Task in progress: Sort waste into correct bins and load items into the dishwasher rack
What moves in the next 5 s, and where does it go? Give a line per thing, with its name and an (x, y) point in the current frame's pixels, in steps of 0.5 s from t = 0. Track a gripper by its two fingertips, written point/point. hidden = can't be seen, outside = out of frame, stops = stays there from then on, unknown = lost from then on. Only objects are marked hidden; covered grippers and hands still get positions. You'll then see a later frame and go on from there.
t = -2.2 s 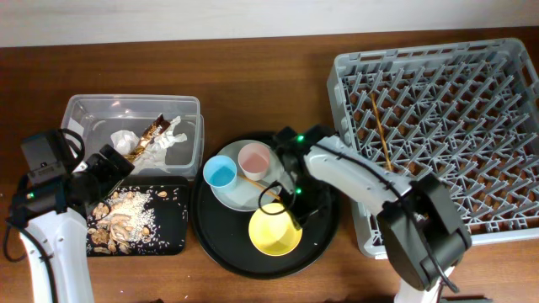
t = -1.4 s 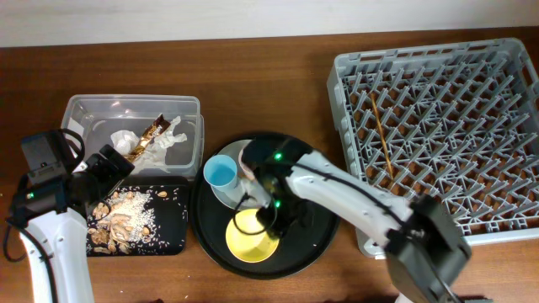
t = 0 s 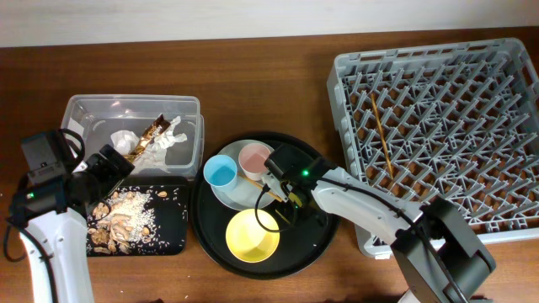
wooden chopstick: (274, 195) (263, 159) (278, 133) (333, 125) (376, 118) stops
blue cup: (221, 173) (221, 173) (221, 173) (221, 173) (221, 173) (221, 173) (221, 173) (221, 173) (222, 174) (230, 161) (241, 138)
robot's left gripper: (94, 196)/(125, 162) (94, 196)/(125, 162) (94, 196)/(125, 162) (94, 196)/(125, 162) (94, 196)/(125, 162) (128, 180)/(154, 150) (202, 168)/(239, 159) (207, 180)/(216, 177) (209, 183)/(213, 182) (207, 177)/(207, 177) (214, 138)/(214, 138)
robot's right gripper: (294, 214)/(297, 210) (291, 201)/(291, 201) (341, 143)/(342, 143) (392, 132)/(408, 131) (359, 137)/(395, 138) (357, 137)/(392, 138) (357, 137)/(392, 138) (357, 137)/(392, 138) (357, 137)/(392, 138) (356, 139)/(390, 141) (333, 134)/(343, 137)

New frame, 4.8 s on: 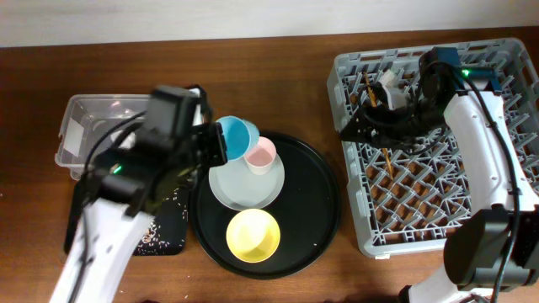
blue cup: (237, 138) (246, 139) (263, 143) (275, 145) (279, 142) (283, 140) (300, 128) (359, 103) (386, 103) (380, 109) (370, 112)
robot's left gripper: (217, 140)/(217, 140) (226, 134)/(226, 134) (239, 129)/(239, 129) (260, 138)/(260, 138) (261, 139)/(261, 139) (261, 140)/(261, 140) (231, 136)/(247, 142) (198, 138)/(220, 139) stops
robot's right gripper: (340, 137)/(366, 142) (331, 143)/(331, 133) (293, 169)/(281, 142) (288, 171)/(273, 140) (280, 173)/(265, 143) (281, 164)/(272, 144) (294, 148)/(287, 130) (364, 107)/(379, 107) (377, 110)/(400, 111) (370, 114)/(391, 115) (358, 117)/(386, 118)

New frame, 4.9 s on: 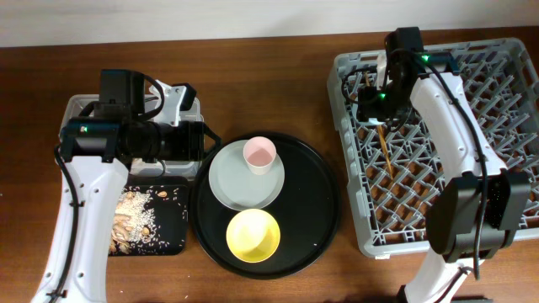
pink cup: (260, 155) (260, 155) (260, 155) (261, 159) (270, 141) (273, 132) (275, 134) (280, 139) (283, 137) (279, 137) (290, 131)
robot's left gripper: (197, 142)/(219, 141) (199, 141)/(220, 141) (223, 152)/(244, 151) (245, 158)/(251, 158) (252, 152)/(252, 152) (259, 124)/(259, 124) (260, 127)/(260, 127) (269, 131)/(269, 131) (272, 129)/(272, 129) (268, 137)/(268, 137) (267, 136)/(271, 137)
robot's right gripper: (359, 116)/(384, 117) (357, 119)/(388, 121) (361, 123)/(393, 125) (364, 130)/(398, 131) (361, 117)/(398, 113) (331, 141)/(346, 113) (302, 169)/(306, 130) (284, 171)/(284, 129) (279, 157)/(283, 132) (276, 149)/(282, 129) (276, 140)/(284, 120)

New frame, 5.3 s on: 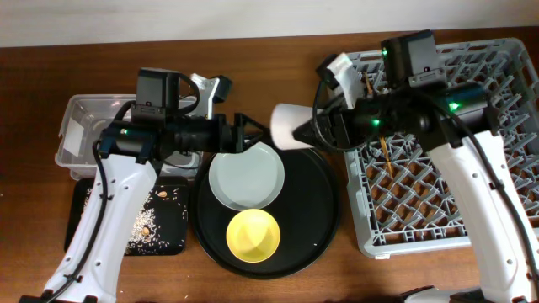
pink cup: (297, 127) (339, 139) (380, 151) (380, 150) hidden hidden (372, 154) stops
yellow bowl: (253, 236) (253, 236) (253, 236) (253, 236) (253, 236) (253, 236) (253, 236) (253, 235) hidden (403, 68) (397, 69)
robot's left gripper: (239, 132)/(267, 132) (212, 151)/(248, 147) (210, 152)/(247, 148) (207, 153)/(244, 149) (204, 151)/(241, 146) (75, 184)/(112, 152) (54, 197)/(89, 160) stops
robot's right gripper: (297, 134)/(312, 119) (370, 150)/(401, 148) (369, 151)/(397, 151) (370, 149)/(398, 149) (353, 157)/(388, 157) (236, 242)/(259, 213) (232, 267)/(249, 240) (244, 253)/(245, 253) (256, 154)/(256, 154) (386, 71)/(387, 71) (407, 72)/(407, 72)

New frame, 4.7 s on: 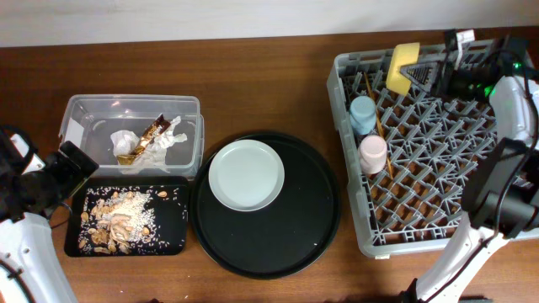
yellow bowl: (403, 68) (392, 70) (390, 72) (391, 74) (408, 64) (436, 49) (441, 61) (436, 76) (431, 92) stops
robot's right gripper: (401, 69)/(401, 69) (414, 74)/(413, 74) (446, 84)/(445, 88) (356, 59)/(379, 51) (377, 75)/(377, 75) (422, 52)/(422, 52) (431, 64)/(431, 64) (440, 87)/(439, 90) (477, 110)/(477, 138) (297, 139)/(332, 129) (202, 223)/(229, 193)

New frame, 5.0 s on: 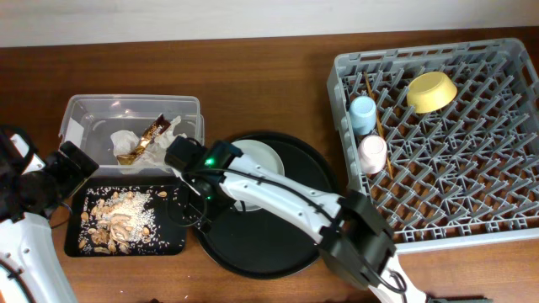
pale grey plate: (246, 175) (247, 175) (258, 171) (344, 141) (409, 118) (410, 115) (408, 127) (412, 145) stops
robot's right gripper: (202, 223)/(229, 193) (218, 208)/(228, 198) (229, 203)/(229, 203) (317, 138)/(317, 138) (408, 116)/(408, 116) (402, 112)/(402, 112) (403, 109)/(405, 109) (410, 87)/(436, 97) (377, 81)/(423, 84) (372, 82)/(418, 84) (455, 178)/(531, 157)

